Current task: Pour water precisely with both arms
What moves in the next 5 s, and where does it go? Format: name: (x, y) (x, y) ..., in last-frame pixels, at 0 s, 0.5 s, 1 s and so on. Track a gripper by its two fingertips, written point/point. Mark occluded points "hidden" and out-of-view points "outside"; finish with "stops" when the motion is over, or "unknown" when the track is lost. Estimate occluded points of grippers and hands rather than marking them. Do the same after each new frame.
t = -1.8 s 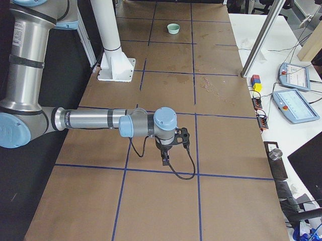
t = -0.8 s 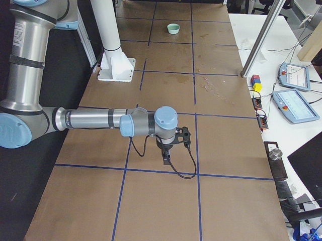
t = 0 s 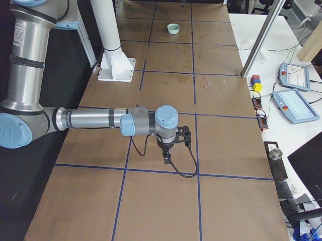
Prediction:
pale green bowl: (174, 29) (174, 29) (174, 29) (175, 29) (176, 30) (178, 32) (183, 38) (181, 51) (178, 64) (177, 69) (177, 70)
robot's left gripper: (186, 4)/(184, 8) (180, 15)/(180, 19) (176, 24)/(175, 28) (175, 26)/(174, 29) (174, 29)/(174, 29) (181, 30)/(181, 30) (185, 38)/(185, 38) (178, 56)/(178, 56) (177, 65)/(177, 65) (178, 67)/(178, 68) (181, 61)/(182, 64)
robot's right gripper: (164, 144)/(167, 161) (164, 144)/(167, 161) (164, 144)/(167, 161) (164, 144)/(167, 161) (164, 144)/(167, 161) (165, 144)/(167, 160) (165, 143)/(167, 160) (165, 143)/(167, 160) (165, 143)/(167, 159) (165, 143)/(167, 159) (168, 137)/(171, 153)

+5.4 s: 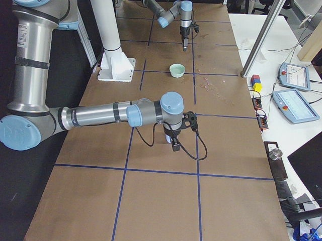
robot's right gripper: (170, 132)/(175, 148) (171, 132)/(175, 148) (175, 122)/(176, 137) (171, 120)/(171, 133) (164, 124)/(164, 137) (164, 131)/(165, 143) (167, 131)/(168, 144) (171, 131)/(171, 143) (173, 130)/(174, 142) (174, 131)/(175, 143) (176, 131)/(177, 141)

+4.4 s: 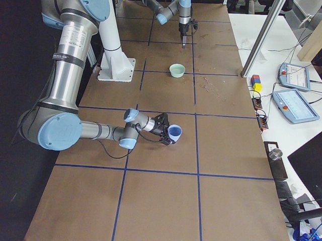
light blue cup: (174, 134) (175, 131) (177, 123) (181, 106) (187, 89) (185, 80) (182, 70) (182, 68) (183, 67) stops
robot's right gripper: (174, 131)/(175, 143) (176, 132)/(176, 142) (177, 123)/(179, 133) (180, 107)/(184, 115) (186, 89)/(190, 96) (186, 75)/(190, 80) (182, 71)/(185, 73) (181, 71)/(184, 71) (182, 71)/(186, 68) (182, 71)/(187, 67) (183, 70)/(187, 65)

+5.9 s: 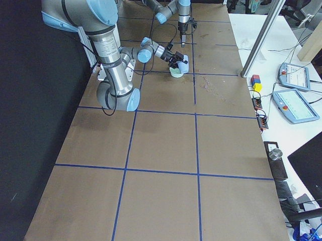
light blue cup: (183, 64) (183, 64) (183, 63) (183, 62) (183, 60) (183, 60) (182, 67) (182, 75) (182, 85) (181, 100) (183, 111)
robot's right gripper: (183, 69)/(187, 64) (183, 69)/(187, 64) (183, 69)/(187, 64) (183, 68)/(187, 63) (183, 65)/(187, 61) (182, 62)/(186, 62) (183, 62)/(185, 65) (183, 69)/(184, 75) (182, 85)/(183, 92) (183, 100)/(184, 108) (188, 114)/(188, 122)

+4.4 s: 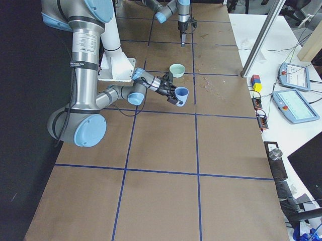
light blue cup: (181, 96) (182, 108) (183, 120) (185, 132) (184, 134) stops
robot's right gripper: (182, 96)/(183, 104) (187, 111)/(187, 119) (188, 121)/(188, 130) (186, 131)/(186, 140) (185, 132)/(185, 141) (184, 131)/(185, 141) (183, 130)/(184, 141) (182, 131)/(183, 143) (180, 130)/(180, 143) (173, 132)/(174, 145) (165, 133)/(167, 147)

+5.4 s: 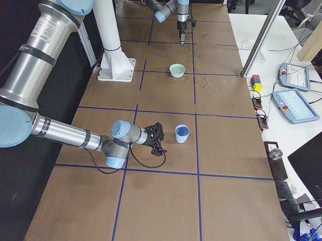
pale green bowl: (177, 70) (177, 70) (177, 70) (177, 70) (177, 70) (177, 70) (177, 70) (179, 68) (180, 66) (186, 52) (192, 36)
robot's left gripper: (182, 43)/(183, 47) (182, 43)/(183, 48) (181, 46)/(182, 50) (179, 51)/(181, 56) (178, 57)/(180, 63) (177, 62)/(179, 68) (176, 65)/(177, 69) (177, 67)/(177, 68) (180, 64)/(180, 64) (187, 50)/(187, 50) (194, 33)/(194, 33)
robot's right gripper: (164, 136)/(166, 151) (166, 144)/(169, 160) (167, 155)/(169, 172) (171, 158)/(173, 176) (176, 156)/(178, 174) stops

